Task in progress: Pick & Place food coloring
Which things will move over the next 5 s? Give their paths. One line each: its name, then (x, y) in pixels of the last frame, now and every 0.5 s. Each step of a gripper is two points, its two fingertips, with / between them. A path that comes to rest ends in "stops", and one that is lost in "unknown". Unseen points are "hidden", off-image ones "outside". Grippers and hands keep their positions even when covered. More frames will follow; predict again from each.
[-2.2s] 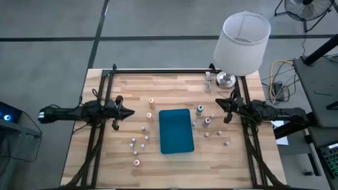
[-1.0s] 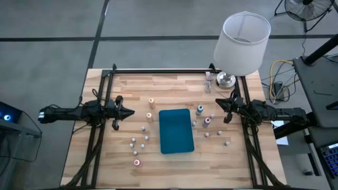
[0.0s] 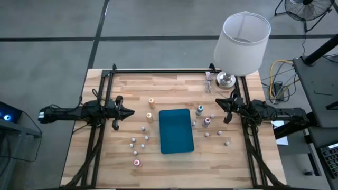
robot's right gripper: (215, 100)/(215, 100) (215, 100)/(215, 100) (216, 100)/(216, 99) (216, 99)/(216, 98) (216, 99)/(216, 98) (216, 99)/(216, 99) (216, 99)/(216, 99) (218, 98)/(218, 98) (220, 94)/(220, 94) (218, 92)/(218, 91) (214, 87)/(214, 87)

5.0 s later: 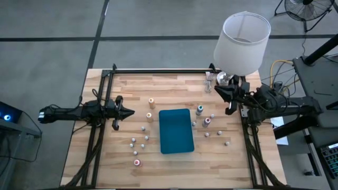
robot's right gripper: (214, 87)/(214, 87) (211, 85)/(211, 85) (207, 88)/(207, 87) (203, 93)/(203, 93) (206, 96)/(206, 95) (203, 100)/(203, 99) (204, 98)/(204, 97) (204, 102)/(204, 97) (202, 104)/(202, 96) (204, 105)/(203, 97) (204, 109)/(203, 101)

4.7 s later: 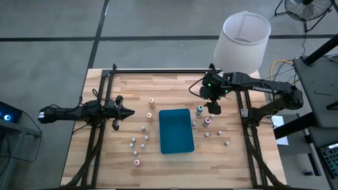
blue food coloring bottle: (199, 110) (199, 110) (199, 110) (199, 110) (199, 110) (199, 110) (199, 110) (199, 110) (195, 108) (191, 105) (188, 106)
robot's right gripper: (204, 106)/(203, 98) (204, 110)/(202, 102) (201, 111)/(200, 103) (200, 112)/(199, 104) (199, 112)/(199, 104) (199, 113)/(199, 105) (199, 111)/(199, 107) (199, 110)/(199, 107) (195, 103)/(194, 100) (191, 104)/(191, 100) (187, 103)/(187, 100)

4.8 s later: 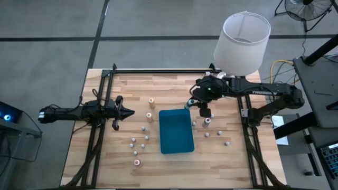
blue food coloring bottle: (189, 104) (187, 109) (186, 112) stops
robot's right gripper: (190, 105)/(190, 101) (187, 107)/(186, 104) (184, 113)/(183, 110) (184, 115)/(184, 111) (184, 115)/(184, 112) (184, 115)/(184, 111) (184, 115)/(183, 111) (184, 115)/(183, 109) (189, 111)/(188, 105) (203, 117)/(202, 111) (205, 123)/(203, 115)

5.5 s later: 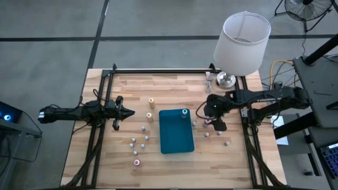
purple food coloring bottle: (206, 122) (206, 122) (206, 122) (206, 122) (205, 122) (201, 119) (196, 116) (186, 116) (178, 115) (175, 112) (175, 112)
robot's right gripper: (208, 124)/(206, 116) (208, 126)/(206, 117) (208, 126)/(205, 117) (207, 124)/(206, 119) (207, 123)/(206, 120) (203, 119)/(202, 116) (199, 116)/(198, 113) (186, 116)/(185, 112) (177, 116)/(176, 112) (176, 112)/(176, 108) (175, 113)/(175, 110)

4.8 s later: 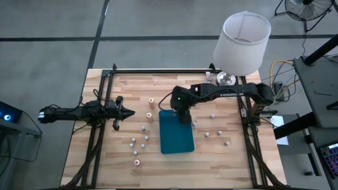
robot's right gripper: (176, 112)/(175, 109) (175, 114)/(174, 110) (176, 114)/(175, 111) (175, 115)/(175, 112) (175, 115)/(174, 111) (175, 116)/(175, 110) (176, 112)/(175, 106) (182, 113)/(181, 107) (196, 121)/(195, 115) (209, 132)/(207, 126) (210, 135)/(207, 130)

